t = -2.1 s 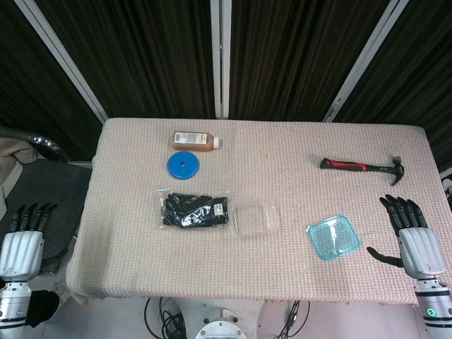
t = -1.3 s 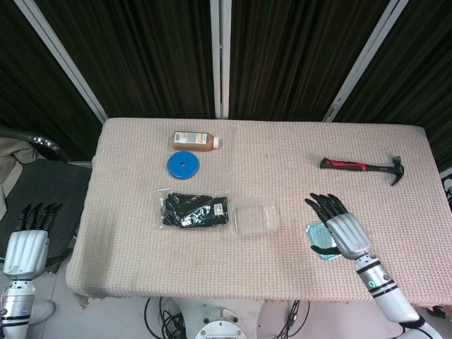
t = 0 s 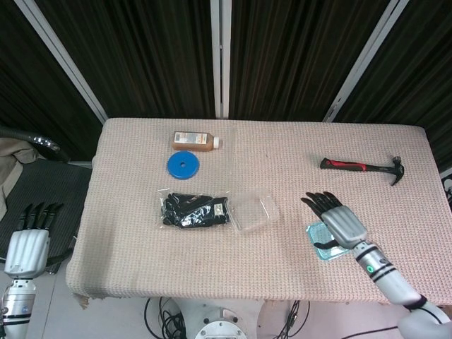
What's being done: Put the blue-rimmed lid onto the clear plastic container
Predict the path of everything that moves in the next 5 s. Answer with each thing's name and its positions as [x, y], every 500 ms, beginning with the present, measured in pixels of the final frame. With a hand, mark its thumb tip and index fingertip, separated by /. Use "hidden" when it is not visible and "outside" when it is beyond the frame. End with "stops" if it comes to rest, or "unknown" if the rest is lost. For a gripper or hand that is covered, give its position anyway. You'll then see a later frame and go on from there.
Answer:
blue-rimmed lid: [333, 237] [333, 237] [329, 234] [320, 228] [318, 226] [317, 224] [314, 218] [281, 210] [255, 211] stops
right robot hand: [314, 244]/[301, 198] [349, 260]/[331, 216] [339, 250]/[321, 210] [325, 245]/[308, 205] [322, 245]/[306, 207] [321, 244]/[305, 204] [318, 238]/[302, 196] [290, 228]/[266, 188] [265, 228]/[238, 191] [263, 229]/[237, 192] [261, 228]/[236, 192]

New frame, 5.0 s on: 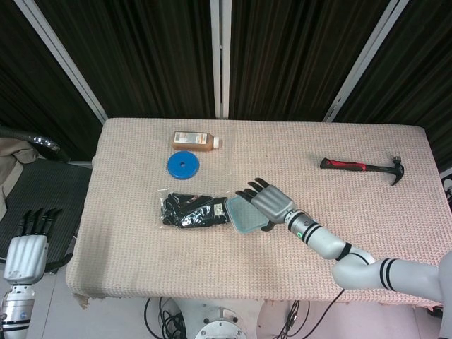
right robot hand: [261, 228]/[236, 192] [259, 227]/[234, 192] [260, 228]/[234, 193] [267, 233]/[240, 196] [270, 246]/[242, 209] [267, 253]/[238, 217] [266, 249]/[237, 212] [257, 241]/[228, 205] [253, 240]/[224, 205] [252, 241]/[225, 206] [262, 241]/[236, 204]

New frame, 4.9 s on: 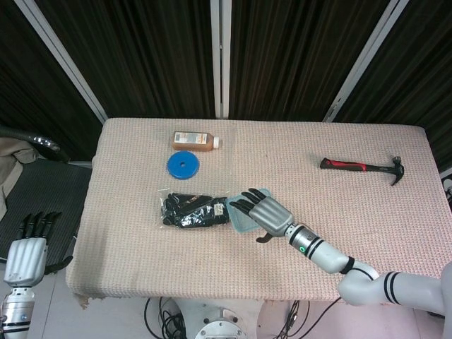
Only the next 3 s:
right robot hand: [256, 239]/[230, 203] [279, 246]/[256, 206] [278, 247]/[255, 207] [280, 250]/[258, 210] [282, 251]/[260, 211] [302, 241]/[287, 197] [321, 231]/[313, 184]

